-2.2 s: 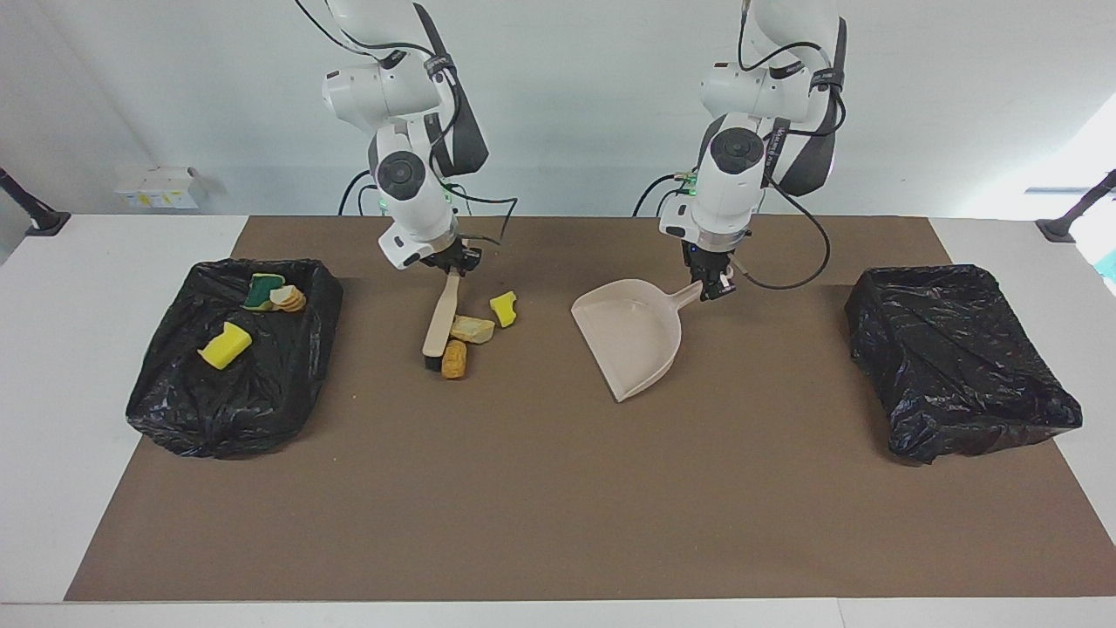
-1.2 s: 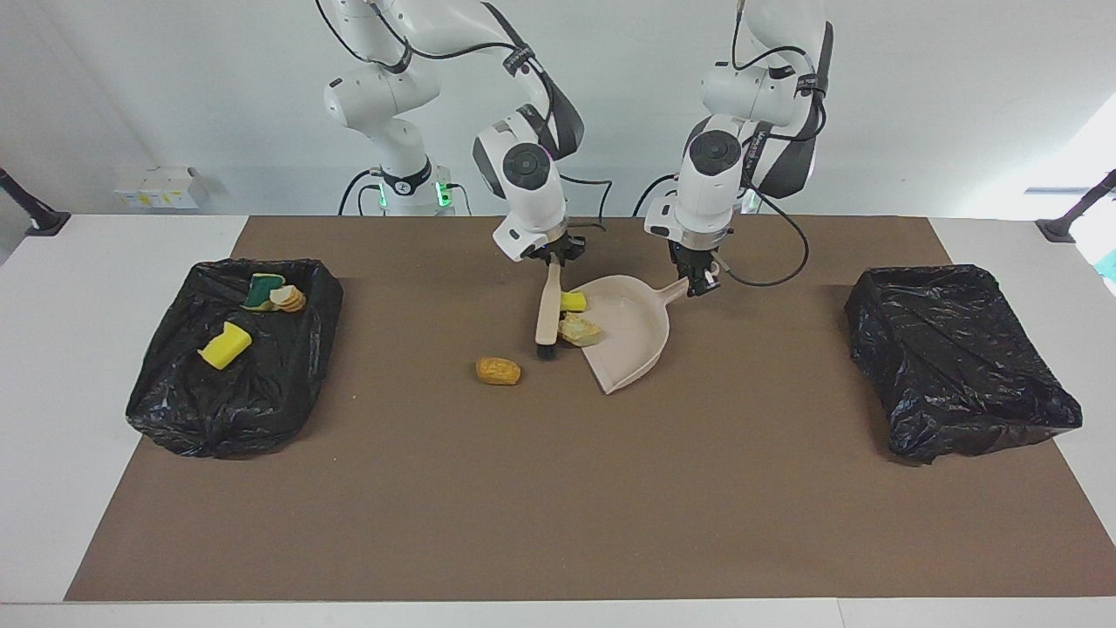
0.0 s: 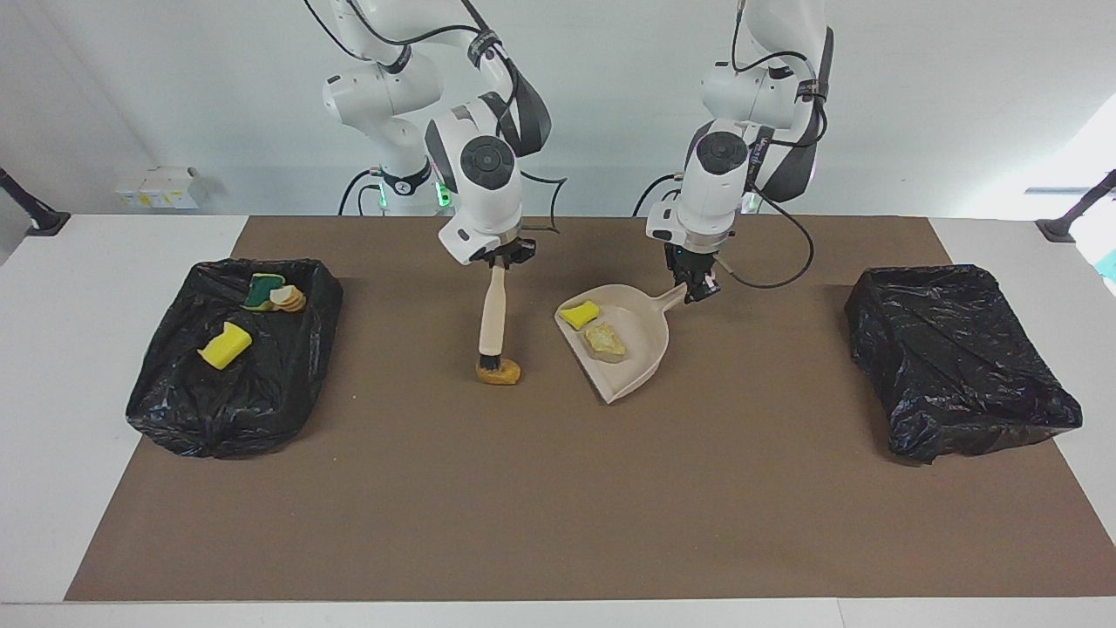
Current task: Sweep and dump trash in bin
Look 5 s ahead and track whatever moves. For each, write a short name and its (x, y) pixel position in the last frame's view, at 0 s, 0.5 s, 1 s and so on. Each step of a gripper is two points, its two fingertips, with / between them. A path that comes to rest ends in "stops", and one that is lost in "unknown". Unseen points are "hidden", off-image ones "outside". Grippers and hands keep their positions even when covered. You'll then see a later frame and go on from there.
beige hand brush: (493, 314) (446, 345) (519, 333) (563, 314) (545, 305) (541, 289) (568, 271) (578, 264) stops
beige dustpan: (617, 335) (617, 335) (618, 336) (622, 339) (647, 353) (721, 366) (839, 358) (948, 338) (1024, 309) (1034, 298) (1036, 297)
yellow sponge piece: (579, 314) (579, 314) (584, 314) (593, 318) (613, 336) (674, 355) (780, 354) (884, 338) (958, 309) (961, 304) (919, 314)
pale bread piece: (605, 340) (605, 340) (612, 340) (631, 339) (662, 346) (732, 356) (838, 347) (939, 328) (1021, 300) (1025, 293) (974, 322)
golden brown nugget: (497, 370) (497, 370) (552, 360) (610, 347) (642, 355) (712, 369) (823, 364) (928, 348) (1005, 320) (1001, 316) (950, 349)
robot's left gripper: (679, 291)/(688, 302) (677, 290)/(686, 301) (678, 290)/(688, 301) (679, 290)/(688, 301) (685, 294)/(697, 303) (746, 292)/(762, 299) (835, 274)/(853, 278) (936, 254)/(954, 257) (1020, 227)/(1041, 230) (1066, 212)/(1088, 216) (1085, 209)/(1108, 215)
robot's right gripper: (495, 264)/(508, 265) (443, 296)/(457, 296) (495, 294)/(507, 291) (533, 281)/(544, 274) (504, 265)/(515, 259) (524, 243)/(537, 241) (560, 229)/(572, 229) (565, 229)/(584, 228) (556, 231)/(598, 229) (507, 230)/(556, 224) (434, 246)/(488, 235)

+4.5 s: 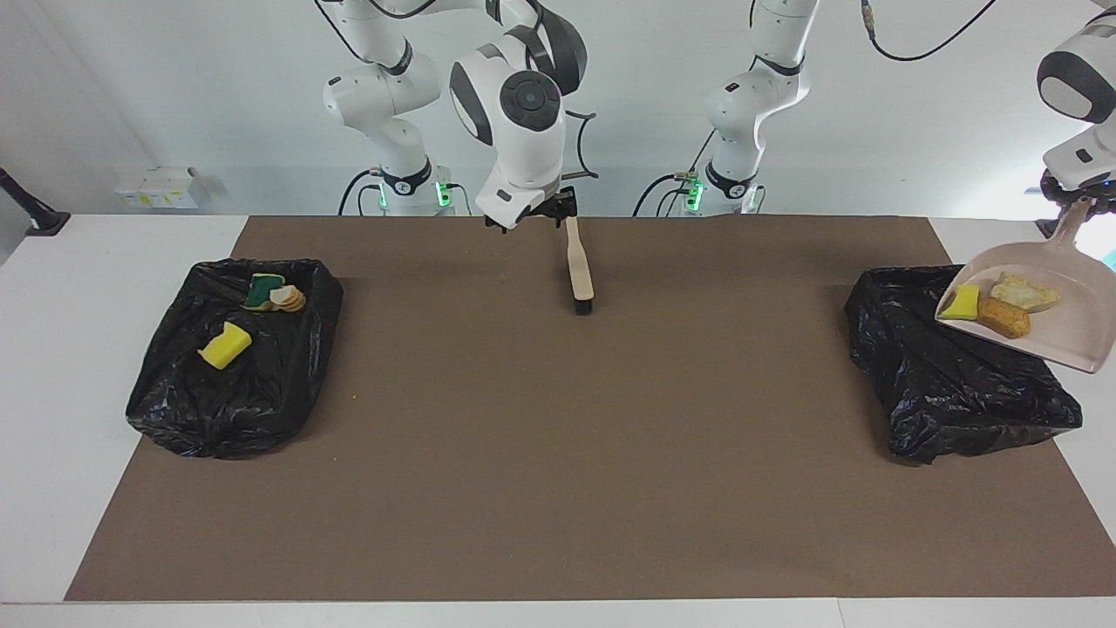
beige dustpan: (1034, 298) (1036, 297) (1042, 293) (1037, 284) (964, 306) (869, 350) (753, 380) (657, 405) (607, 411) (598, 402) (593, 396)
yellow sponge piece: (961, 304) (918, 314) (907, 314) (907, 314) (907, 314) hidden (907, 314) stops
pale bread piece: (1025, 293) (973, 322) (956, 333) (956, 333) (956, 333) hidden (956, 333) stops
golden brown nugget: (1001, 316) (949, 349) (936, 354) (936, 354) (936, 354) hidden (936, 354) stops
robot's left gripper: (1066, 211)/(1089, 216) (1085, 209)/(1108, 215) (1109, 206)/outside outside (1035, 210)/(1057, 219) (869, 255)/(889, 259) (745, 286)/(763, 289) (643, 329)/(660, 331) (605, 330)/(621, 332) (600, 325)/(615, 327) (588, 325)/(603, 326)
robot's right gripper: (507, 230)/(555, 224) (433, 246)/(487, 235) (335, 258)/(395, 246) (260, 260)/(325, 250) (258, 239)/(322, 240) (258, 238)/(320, 241) (264, 236)/(326, 239) (256, 246)/(319, 249) stops

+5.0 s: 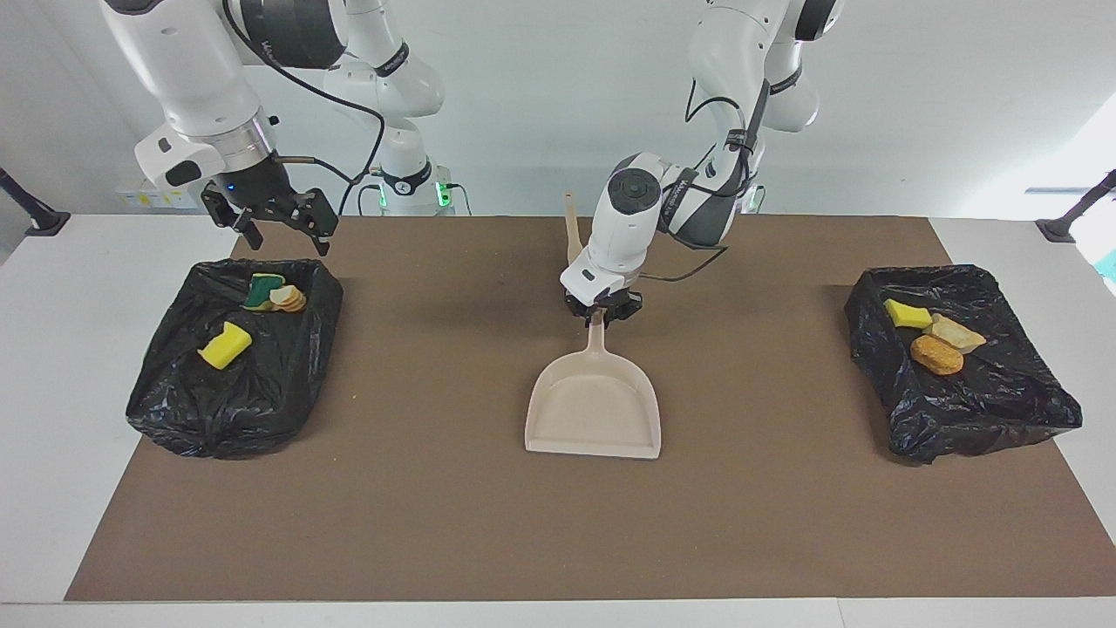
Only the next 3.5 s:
robot's left gripper: (588, 325)/(603, 326) (589, 326)/(635, 328) (677, 328)/(724, 322) (789, 290)/(839, 291) (838, 239)/(894, 241) (858, 198)/(917, 200) (866, 186)/(926, 187) (865, 185)/(925, 185)

